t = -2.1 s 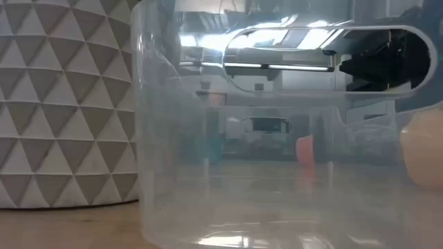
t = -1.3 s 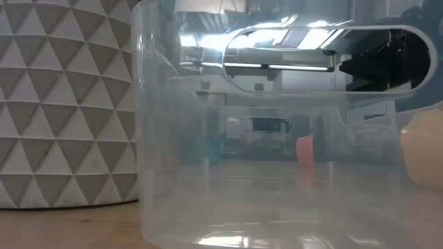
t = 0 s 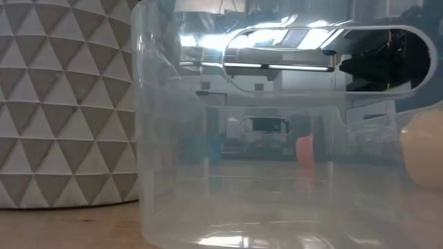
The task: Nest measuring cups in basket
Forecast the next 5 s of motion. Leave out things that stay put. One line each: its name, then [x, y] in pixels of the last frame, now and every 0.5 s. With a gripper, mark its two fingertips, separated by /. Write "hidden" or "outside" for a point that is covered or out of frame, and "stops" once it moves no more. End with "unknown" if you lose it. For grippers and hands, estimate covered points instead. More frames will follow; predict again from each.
yellow measuring cup: [435, 148] [435, 148] [435, 148] [435, 148] [435, 148] [435, 148] [435, 148] [435, 148] [435, 148] [435, 148] [424, 144]
robot's right gripper: [342, 64]/[340, 67] [342, 61]/[340, 64] [359, 12]/[352, 24] outside/[354, 4] outside outside/[366, 25] [390, 42]/[371, 69] [396, 74]/[378, 100] [415, 95]/[397, 121] outside/[432, 136] outside

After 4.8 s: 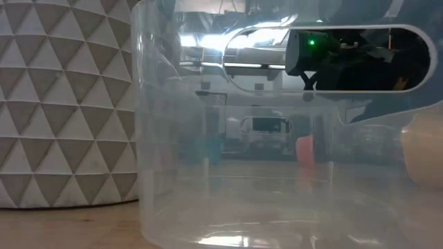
yellow measuring cup: [435, 148] [407, 138] [380, 127] [311, 90] [268, 78] [241, 85] [214, 91] [206, 100] [202, 111] [203, 119] [203, 120]
robot's right gripper: outside outside [409, 110]/[407, 112] [323, 77]/[322, 78] [270, 75]/[269, 75] [238, 70]/[237, 70] [219, 97]/[219, 97] [210, 116]/[210, 116] [209, 124]/[208, 124] [213, 133]/[213, 132] [211, 132]/[210, 131]

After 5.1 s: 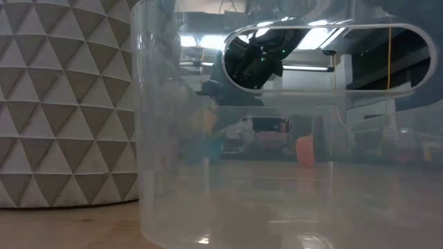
robot's left gripper: [120, 65]/[110, 58] [120, 65]/[110, 58] [120, 65]/[110, 58] [120, 65]/[110, 58] [120, 63]/[110, 57] [120, 63]/[110, 56] [121, 57]/[111, 50] [124, 48]/[118, 39] [127, 35]/[119, 20] [118, 37]/[108, 15] outside
robot's right gripper: [211, 131]/[209, 130] [211, 131]/[207, 129] [212, 132]/[206, 128] [212, 130]/[206, 126] [224, 83]/[218, 80] [275, 55]/[271, 56] [316, 62]/[312, 62] [325, 64]/[321, 64] [320, 97]/[317, 96] [324, 114]/[320, 112] [321, 113]/[317, 111]

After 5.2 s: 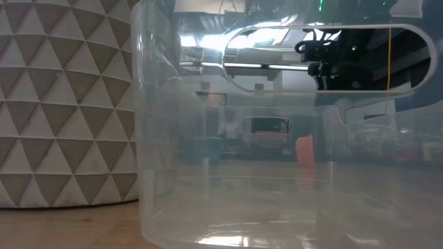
robot's left gripper: outside outside outside outside outside outside outside outside outside [70, 61]/[70, 61] [129, 74]/[129, 73]

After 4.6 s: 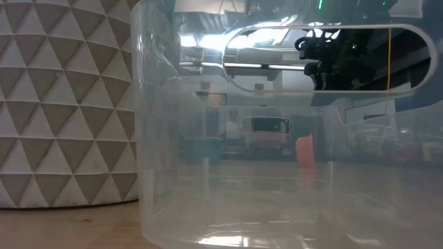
robot's left gripper: [83, 65]/[84, 65] [140, 75]/[141, 75] [178, 86]/[178, 86] [203, 93]/[203, 93] [203, 116]/[203, 116] [196, 121]/[197, 121] [196, 122]/[196, 122] [195, 133]/[195, 133] [197, 133]/[199, 132] [196, 133]/[200, 132] [197, 122]/[202, 121]

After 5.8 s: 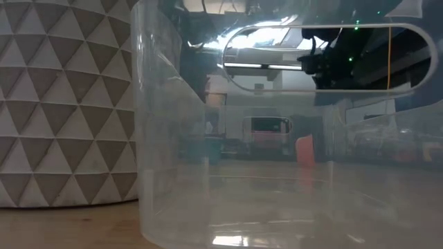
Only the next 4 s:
coral measuring cup: [305, 150] [305, 150] [305, 150] [299, 152] [286, 155] [284, 156] [284, 156] [284, 156] [289, 156]
robot's right gripper: [320, 112]/[316, 107] [320, 126]/[315, 122] [316, 138]/[311, 133] [309, 138]/[304, 134] [294, 144]/[291, 139] [291, 141]/[288, 136] [289, 139]/[293, 138] [289, 140]/[294, 142] [291, 155]/[295, 155]

